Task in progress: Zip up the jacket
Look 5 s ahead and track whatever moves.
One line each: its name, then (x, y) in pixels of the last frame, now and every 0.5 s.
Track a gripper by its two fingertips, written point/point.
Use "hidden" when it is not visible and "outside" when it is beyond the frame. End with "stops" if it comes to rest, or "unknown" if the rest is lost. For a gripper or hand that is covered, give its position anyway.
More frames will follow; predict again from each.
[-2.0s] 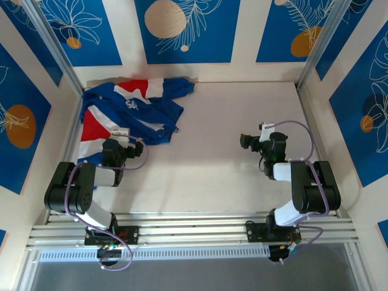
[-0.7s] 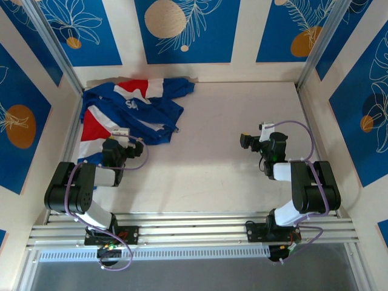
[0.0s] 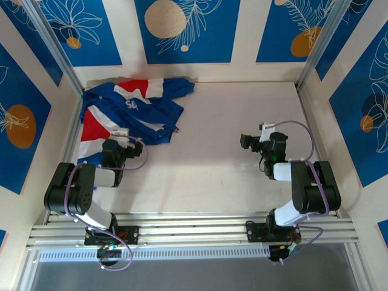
blue, red and white jacket: (129, 118) (129, 118) (130, 119) (134, 122) (149, 138) (152, 141) (158, 143) (170, 139) (195, 136) stops
robot's left gripper: (117, 137)/(137, 139) (108, 132)/(128, 131) (131, 128)/(143, 125) (163, 137)/(172, 136) (163, 168)/(173, 168) (144, 164)/(158, 161) (137, 168)/(148, 164) (152, 154)/(161, 151) (177, 146)/(186, 145) (173, 152)/(183, 151) (162, 152)/(173, 153)
robot's right gripper: (245, 134)/(264, 133) (243, 123)/(262, 125) (218, 136)/(237, 137) (218, 146)/(237, 148) (206, 144)/(219, 144) (182, 149)/(188, 148) (183, 159)/(189, 159) (190, 166)/(195, 167) (205, 170)/(210, 172) (207, 172)/(211, 174) (208, 160)/(215, 160)

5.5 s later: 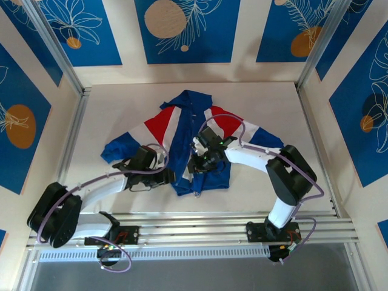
robot's left gripper: (167, 182)/(174, 179) (174, 177)/(174, 177) (177, 166)/(177, 166) (177, 167)/(177, 167) (177, 168)/(178, 168) (168, 167)/(175, 164) (164, 167)/(173, 165) (174, 166)/(179, 164) (177, 169)/(179, 168) stops
robot's right gripper: (190, 171)/(194, 171) (194, 172)/(196, 173) (193, 160)/(198, 162) (182, 161)/(189, 166) (182, 165)/(183, 166) (176, 150)/(177, 150) (178, 156)/(178, 156) (181, 160)/(181, 160) (180, 160)/(181, 160) (180, 160)/(180, 160) (181, 160)/(186, 161)

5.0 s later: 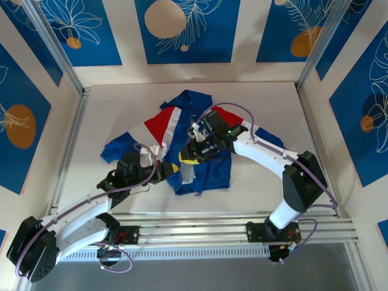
robot's left gripper: (177, 168)/(177, 168) (171, 173)/(171, 173) (170, 174)/(170, 174) (171, 172)/(171, 172) (174, 170)/(175, 169) (175, 172)/(175, 172) (174, 171)/(175, 171) (178, 171)/(178, 171) (190, 168)/(190, 168) (194, 162)/(194, 162) (192, 162)/(192, 163)
robot's right gripper: (180, 160)/(185, 161) (202, 175)/(207, 176) (201, 180)/(206, 182) (210, 151)/(211, 151) (188, 163)/(195, 162) (202, 185)/(210, 184) (190, 181)/(196, 179) (203, 163)/(204, 163) (205, 166)/(205, 166) (202, 153)/(202, 153) (203, 148)/(203, 148)

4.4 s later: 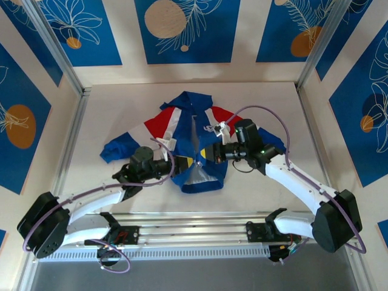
robot's left gripper: (192, 160)/(192, 160) (196, 165)/(196, 165) (184, 166)/(185, 166) (185, 162)/(185, 162) (191, 164)/(191, 164) (191, 167)/(191, 167) (172, 151)/(172, 151) (182, 153)/(182, 153) (185, 159)/(185, 159) (185, 162)/(185, 162) (189, 162)/(189, 162)
robot's right gripper: (202, 153)/(202, 153) (203, 148)/(203, 148) (202, 148)/(202, 148) (199, 148)/(199, 148) (197, 148)/(197, 148) (196, 145)/(197, 145) (198, 147)/(198, 147) (197, 148)/(197, 148) (195, 148)/(195, 148) (192, 149)/(192, 149) (191, 156)/(192, 156)

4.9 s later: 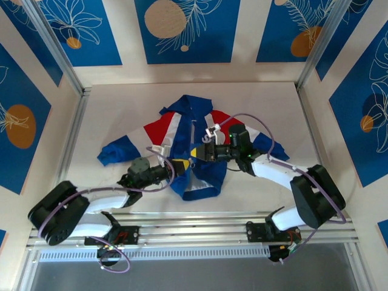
robot's left gripper: (188, 162)/(188, 162) (189, 162)/(190, 162) (187, 168)/(188, 168) (185, 174)/(185, 174) (185, 174)/(185, 174) (185, 175)/(185, 175) (182, 166)/(183, 166) (180, 155)/(180, 156) (181, 151)/(181, 152) stops
robot's right gripper: (191, 153)/(193, 154) (192, 157)/(192, 157) (197, 167)/(197, 167) (197, 172)/(199, 173) (195, 171)/(199, 172) (194, 173)/(195, 173) (195, 163)/(195, 163) (194, 150)/(194, 150) (192, 148)/(192, 148) stops

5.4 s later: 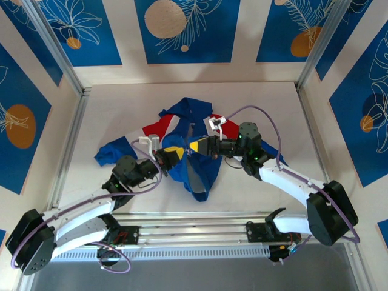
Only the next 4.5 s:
robot's left gripper: (183, 149)/(183, 149) (182, 148)/(182, 149) (182, 148)/(182, 148) (183, 148)/(183, 148) (184, 148)/(184, 148) (185, 152)/(185, 152) (191, 167)/(191, 168) (189, 183)/(190, 183) stops
robot's right gripper: (191, 145)/(191, 145) (191, 145)/(191, 145) (191, 145)/(191, 145) (191, 144)/(191, 143) (191, 141)/(191, 141) (191, 141)/(191, 141) (193, 158)/(193, 158) (192, 168)/(194, 170) (199, 163)/(204, 161) (197, 191)/(199, 189)

